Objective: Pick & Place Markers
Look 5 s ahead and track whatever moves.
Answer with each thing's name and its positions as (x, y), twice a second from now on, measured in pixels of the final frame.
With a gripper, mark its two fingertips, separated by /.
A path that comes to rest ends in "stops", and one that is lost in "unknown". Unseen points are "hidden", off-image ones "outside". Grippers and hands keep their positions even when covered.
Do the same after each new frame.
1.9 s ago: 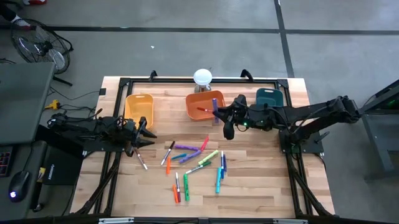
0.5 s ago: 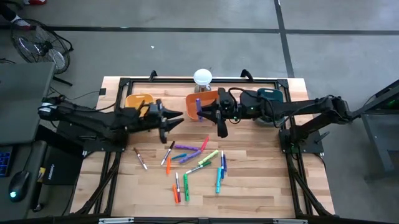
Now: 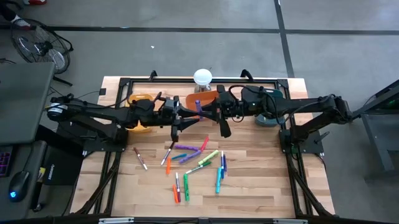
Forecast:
lavender marker: (199, 110) (199, 111) (199, 113) (187, 102) (176, 91) (153, 88) hidden hidden hidden hidden hidden
robot's left gripper: (200, 114)/(200, 120) (208, 118)/(208, 123) (208, 119)/(208, 121) (207, 118)/(207, 120) (181, 97)/(182, 99) (156, 98)/(158, 99) (146, 108)/(147, 108) (144, 116)/(146, 116) (145, 119)/(147, 119) (144, 124)/(148, 124) (146, 120)/(151, 120)
robot's right gripper: (198, 114)/(198, 111) (198, 116)/(197, 114) (198, 116)/(198, 114) (202, 111)/(203, 99) (218, 99)/(222, 87) (222, 101)/(227, 90) (222, 101)/(227, 90) (222, 102)/(227, 91) (222, 104)/(226, 92) (222, 105)/(226, 93) (223, 107)/(226, 95)

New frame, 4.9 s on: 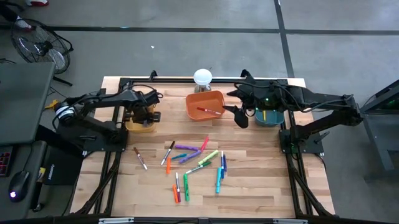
purple marker: (186, 147) (186, 147) (186, 147) (186, 147) (186, 147) (186, 147) (184, 148) (183, 148) (179, 143) (173, 138) (168, 126)
robot's left gripper: (145, 122)/(150, 122) (146, 110)/(150, 110) (146, 98)/(151, 98) (146, 100)/(149, 101) (149, 105)/(152, 108) stops
robot's right gripper: (223, 107)/(227, 95) (223, 114)/(226, 102) (226, 130)/(227, 118) (203, 144)/(204, 132) (191, 148)/(191, 137) (193, 154)/(193, 144) (191, 154)/(192, 146) (193, 151)/(193, 149) (192, 150)/(193, 148) (187, 142)/(187, 140) (175, 129)/(175, 127)

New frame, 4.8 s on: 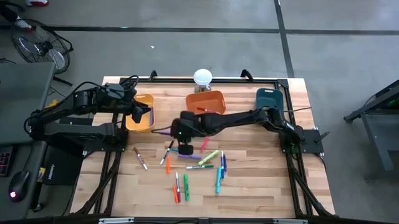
purple marker: (170, 134) (164, 113) (158, 91) (153, 84) (151, 83) (150, 84) (151, 85) (153, 86) (154, 81) (145, 82) (137, 95)
robot's left gripper: (148, 106)/(151, 109) (149, 99)/(149, 104) (146, 88)/(146, 94) (150, 82)/(149, 89) (154, 82)/(153, 89) (156, 82)/(155, 88) (155, 86)/(155, 89) (156, 87)/(155, 91) (158, 77)/(159, 80) (148, 79)/(150, 80) (137, 95)/(139, 95)
robot's right gripper: (177, 136)/(178, 134) (174, 120)/(174, 117) (163, 95)/(164, 91) (159, 90)/(160, 87) (157, 90)/(158, 86) (158, 90)/(158, 87) (158, 91)/(158, 87) (159, 93)/(162, 80) (177, 89)/(182, 75) (195, 92)/(201, 79) (195, 93)/(200, 79)

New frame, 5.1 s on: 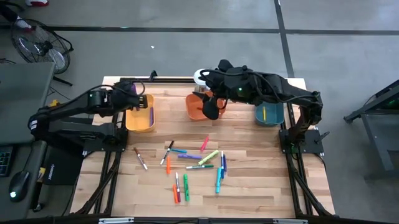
purple marker: (136, 98) (139, 105) (143, 112) (143, 114) (143, 116) (142, 116) (142, 116) (143, 116) stops
robot's left gripper: (137, 97)/(140, 97) (139, 109)/(141, 108) (142, 111)/(145, 110) (144, 112)/(148, 112) (145, 110)/(150, 110) (143, 105)/(148, 105) (149, 119)/(153, 121) (149, 136)/(153, 136) (147, 155)/(152, 154) (141, 159)/(145, 158) (145, 158)/(145, 158)
robot's right gripper: (195, 93)/(200, 80) (195, 96)/(200, 83) (197, 99)/(201, 86) (200, 102)/(204, 88) (206, 99)/(210, 86) (223, 98)/(227, 84) (233, 107)/(238, 96) (240, 111)/(244, 101) (240, 112)/(244, 101) stops

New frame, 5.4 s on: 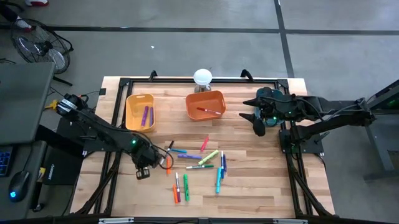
robot's left gripper: (144, 167)/(144, 167) (146, 160)/(146, 160) (155, 166)/(155, 166) (150, 172)/(150, 172) (148, 162)/(148, 162) (151, 158)/(151, 158) (141, 158)/(141, 158) (136, 152)/(139, 152) (141, 153)/(144, 154) (135, 165)/(143, 164) (137, 165)/(145, 164)
robot's right gripper: (239, 114)/(243, 104) (239, 114)/(243, 104) (239, 114)/(243, 104) (239, 117)/(242, 107) (239, 119)/(242, 110) (239, 120)/(242, 111) (239, 121)/(242, 113) (239, 120)/(242, 112) (239, 121)/(242, 113) (239, 127)/(241, 119) (240, 134)/(242, 125)

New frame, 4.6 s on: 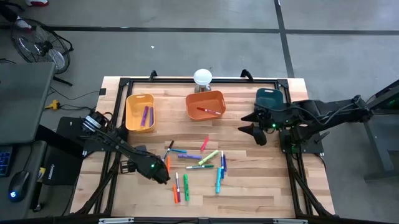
robot's left gripper: (134, 165)/(142, 164) (140, 165)/(148, 164) (143, 150)/(149, 155) (140, 152)/(145, 158) (138, 153)/(142, 159) (145, 151)/(148, 158) (144, 152)/(147, 158) (143, 151)/(146, 157) (141, 153)/(145, 159) (144, 157)/(145, 158) (144, 157)/(145, 157)
robot's right gripper: (238, 129)/(241, 120) (240, 135)/(242, 126) (240, 136)/(242, 127) (241, 137)/(242, 128) stops

